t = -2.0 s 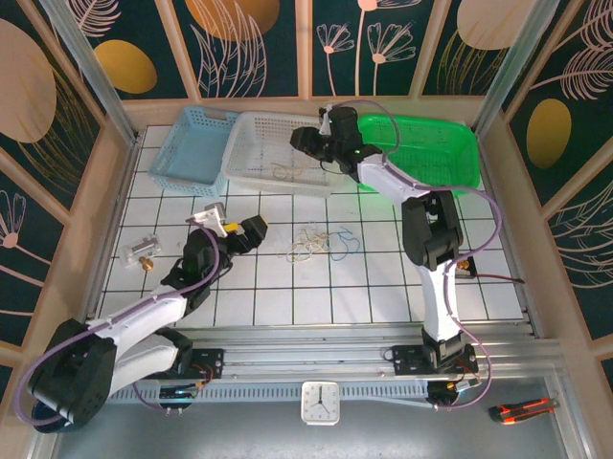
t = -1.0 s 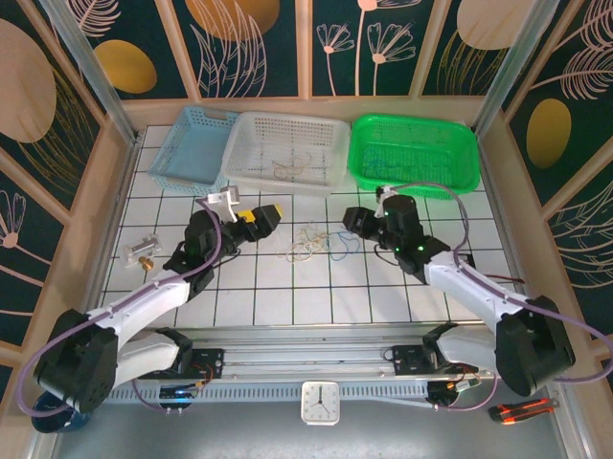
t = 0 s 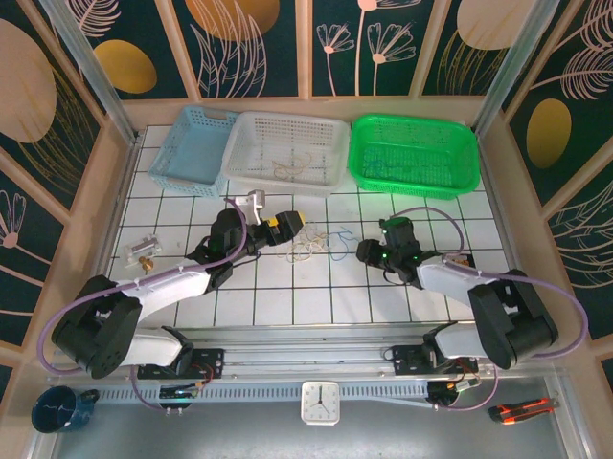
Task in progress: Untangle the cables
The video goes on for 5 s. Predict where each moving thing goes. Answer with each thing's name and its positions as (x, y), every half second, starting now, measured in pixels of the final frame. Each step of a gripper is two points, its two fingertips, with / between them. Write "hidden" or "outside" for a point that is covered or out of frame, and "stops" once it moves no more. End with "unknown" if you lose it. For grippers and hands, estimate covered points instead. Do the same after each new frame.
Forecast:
blue cable: (343, 243) (343, 243) (341, 222) (335, 210) (328, 182) (340, 141) (385, 101) (401, 141) (404, 165) stops
robot's left gripper: (282, 220)/(302, 216) (282, 220)/(302, 216) (282, 219)/(303, 218) (305, 203)/(328, 210) (319, 214)/(326, 216) (317, 214)/(326, 217) (311, 210)/(331, 217) (295, 207)/(319, 214) (262, 196)/(286, 191) (256, 183)/(278, 173) (256, 199)/(281, 192)
robot's right gripper: (360, 250)/(370, 253) (356, 244)/(359, 245) (355, 222)/(355, 222) (337, 199)/(337, 199) (330, 174)/(330, 174) (360, 105)/(360, 105) (404, 82)/(404, 82) (421, 109)/(421, 109) (399, 127)/(411, 136) (356, 152)/(369, 158) (319, 207)/(334, 209)

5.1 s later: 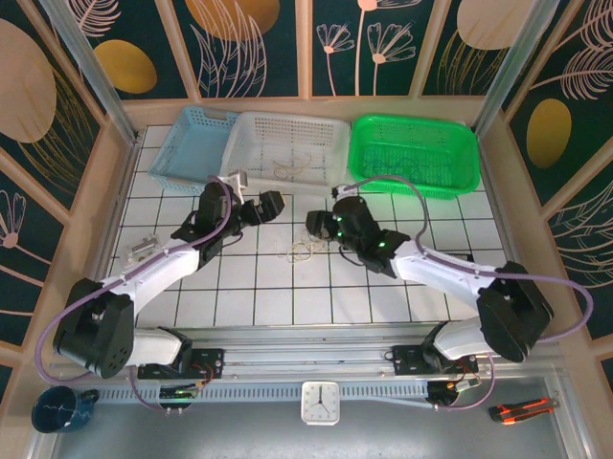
robot's left gripper: (255, 205)/(280, 198) (240, 222)/(265, 210) (240, 212)/(264, 199) (243, 213)/(266, 200) (244, 215)/(266, 201) (246, 226)/(267, 212) stops
robot's right gripper: (311, 216)/(327, 217) (294, 250)/(310, 241) (290, 262)/(302, 248) (289, 262)/(296, 254) (288, 254)/(288, 254) (287, 245)/(295, 236) (285, 254)/(294, 244) (285, 247)/(295, 236) (286, 262)/(295, 250) (285, 262)/(294, 251) (288, 254)/(288, 254)

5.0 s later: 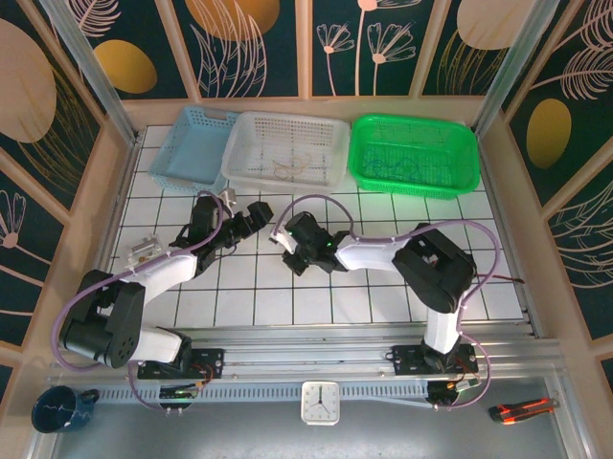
white cable: hidden (307, 239) (307, 239) (307, 239) (307, 238) (304, 229) (300, 209) (297, 183) (297, 176) (297, 175) (298, 171)
robot's left gripper: (250, 224)/(270, 211) (257, 224)/(275, 209) (277, 226)/(289, 215) (283, 230)/(293, 219) (289, 225)/(291, 222) (289, 217)/(289, 217) (288, 182)/(288, 182) (280, 134)/(280, 134) (266, 85)/(266, 85) (279, 112)/(279, 112) (283, 114)/(283, 114)
robot's right gripper: (288, 254)/(288, 254) (292, 242)/(292, 242) (293, 243)/(293, 243) (294, 240)/(294, 240) (295, 242)/(295, 242) (296, 247)/(302, 242) (289, 242)/(298, 237) (298, 243)/(306, 241) (309, 255)/(317, 253) (307, 243)/(318, 237) (292, 216)/(307, 208)

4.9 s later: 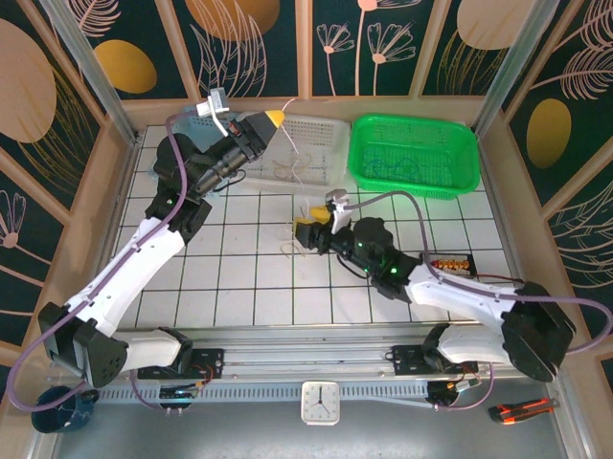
white cable: (298, 173) (299, 164) (306, 119) (308, 118) (311, 113) (326, 107) (323, 108) (322, 113) (300, 118) (277, 130) (244, 144)
yellow cable: (298, 241) (298, 239) (312, 219) (307, 237) (300, 240) (306, 228) (303, 230) (303, 235) (303, 238) stops
robot's left gripper: (281, 114)/(281, 114) (285, 110)/(285, 110) (277, 14)/(277, 14) outside outside outside outside outside outside outside (137, 10)/(137, 10)
robot's right gripper: (296, 220)/(310, 212) (295, 207)/(302, 205) (316, 228)/(316, 228) (314, 229)/(322, 228) (317, 219)/(331, 217) (308, 200)/(329, 195) (307, 189)/(313, 189) (319, 225)/(321, 225) (320, 232)/(324, 232) (321, 235)/(325, 235) (323, 240)/(327, 240)

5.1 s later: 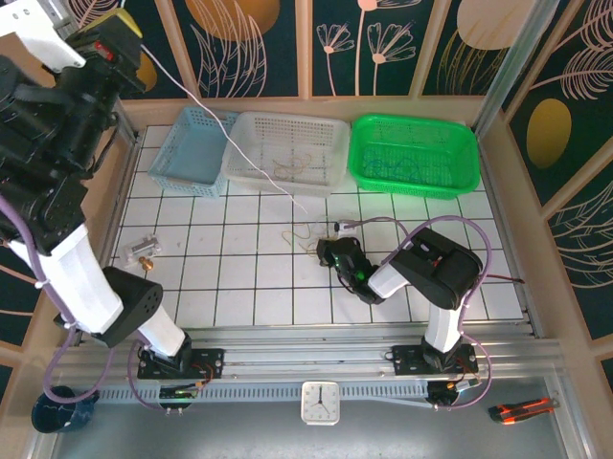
white cable: (237, 146) (231, 167) (218, 199) (216, 188) (210, 182) (200, 181) (195, 174) (198, 163) (218, 162) (245, 174) (231, 163)
yellow cable: (304, 241) (304, 241) (304, 241) (304, 241) (298, 243) (290, 246) (285, 249) (285, 248) (281, 247) (267, 248) (262, 249)
robot's left gripper: (119, 14)/(119, 14) (109, 45)/(109, 45) (114, 149)/(114, 149) (107, 122)/(107, 122) (77, 89)/(77, 89) (106, 80)/(106, 80) (120, 69)/(120, 69) (129, 65)/(129, 65) (161, 100)/(161, 100) (181, 132)/(181, 132) (188, 125)/(188, 125)
robot's right gripper: (323, 240)/(328, 240) (323, 240)/(329, 240) (323, 240)/(329, 240) (323, 240)/(329, 241) (317, 235)/(330, 234) (301, 231)/(314, 227) (263, 235)/(278, 228) (243, 220)/(255, 215) (260, 178)/(260, 178) (275, 178)/(275, 178) (274, 187)/(274, 187)

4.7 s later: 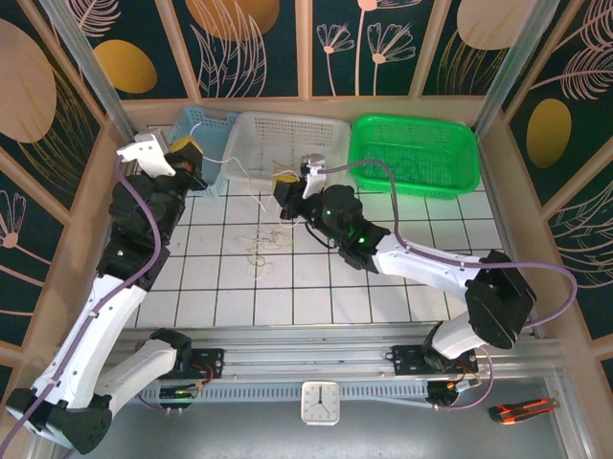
white cable: (246, 177) (220, 153) (210, 147) (200, 140) (190, 134) hidden hidden (198, 155) stops
robot's left gripper: (190, 138)/(190, 138) (172, 91)/(172, 91) (117, 11)/(117, 11) outside (159, 42)/(159, 42) (182, 101)/(182, 101) (174, 119)/(206, 113) (174, 112)/(206, 102) (212, 200)/(239, 189) (214, 201)/(239, 189) (218, 195)/(244, 185)
robot's right gripper: (276, 179)/(276, 179) (265, 199)/(271, 197) (257, 213)/(275, 206) (275, 217)/(293, 211) (283, 220)/(301, 214) (291, 225)/(309, 219) (297, 228)/(316, 223) (297, 238)/(316, 234) (294, 244)/(307, 240) (289, 243)/(300, 241) (309, 235)/(309, 235)

